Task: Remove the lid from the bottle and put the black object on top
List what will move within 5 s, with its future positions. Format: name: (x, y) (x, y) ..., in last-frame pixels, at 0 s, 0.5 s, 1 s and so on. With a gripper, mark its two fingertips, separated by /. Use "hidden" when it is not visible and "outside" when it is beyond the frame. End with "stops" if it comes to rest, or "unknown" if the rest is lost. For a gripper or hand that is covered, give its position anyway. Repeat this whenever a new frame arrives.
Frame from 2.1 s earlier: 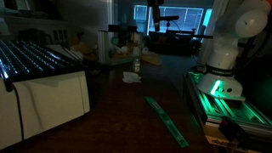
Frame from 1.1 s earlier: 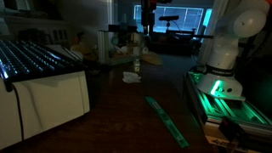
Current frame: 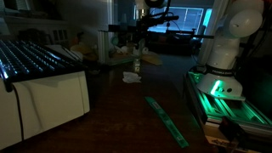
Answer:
gripper: (146, 47)/(137, 50) (146, 49)/(137, 51) (142, 53)/(133, 54) (143, 57)/(134, 58) (141, 58)/(133, 59) (140, 60)/(132, 60) (139, 60)/(132, 61) (138, 60)/(133, 61) (137, 60)/(133, 60) (140, 57)/(136, 57) (143, 49)/(138, 50)

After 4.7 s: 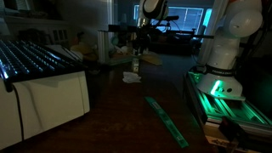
bottle lid: (137, 54) (140, 55) (143, 57) (143, 59) (142, 62) (142, 64) stops
gripper: (141, 55)/(136, 55) (145, 49)/(140, 49) (147, 56)/(142, 56) (145, 62)/(140, 62) (144, 64)/(137, 64) (141, 60)/(132, 59) (136, 59)/(126, 59) (134, 61)/(125, 61) (133, 63)/(126, 63) (132, 63)/(125, 63) (130, 65)/(125, 65)

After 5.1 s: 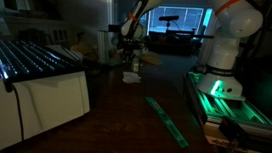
small black object: (128, 64) (128, 62) (133, 55) (137, 50) (138, 50) (139, 52) (138, 54) (135, 55) (135, 56) stops
gripper: (128, 65)/(125, 65) (128, 63)/(125, 63) (134, 55)/(132, 55) (138, 49)/(135, 49) (140, 51)/(138, 51) (141, 52)/(138, 53) (140, 54)/(137, 55) (137, 56)/(135, 56) (137, 57)/(134, 57) (138, 55)/(131, 56) (142, 47)/(133, 48)

